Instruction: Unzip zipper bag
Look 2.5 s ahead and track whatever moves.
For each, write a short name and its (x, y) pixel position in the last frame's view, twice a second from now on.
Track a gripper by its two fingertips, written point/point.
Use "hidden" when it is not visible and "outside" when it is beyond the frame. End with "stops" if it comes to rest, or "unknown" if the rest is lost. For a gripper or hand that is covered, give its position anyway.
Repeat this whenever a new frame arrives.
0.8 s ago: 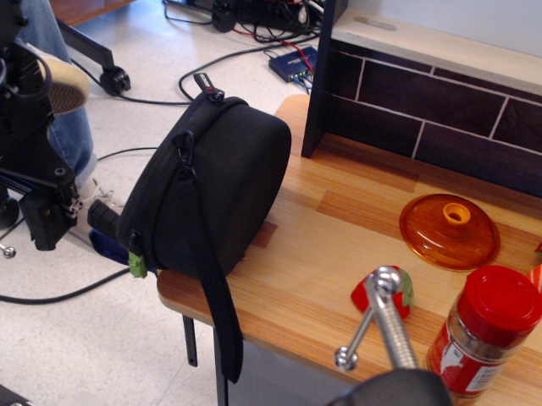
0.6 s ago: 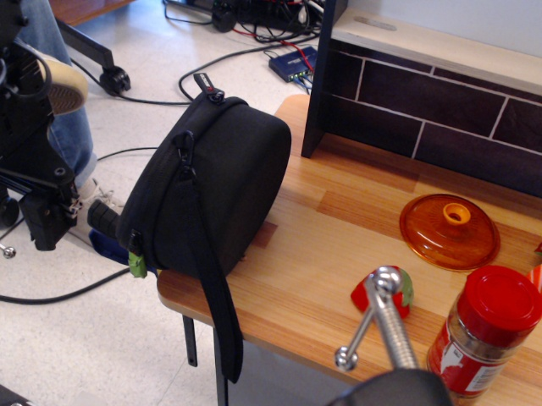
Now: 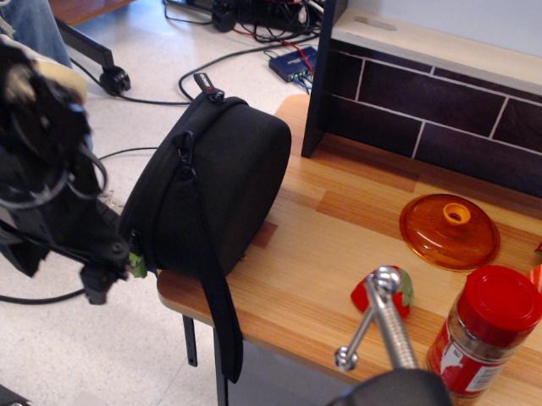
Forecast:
black robot gripper: (30, 274)/(97, 302) (59, 278)/(125, 303) (87, 280)/(143, 300) (112, 280)/(143, 293) (117, 274)/(136, 281) (123, 248)/(140, 254)

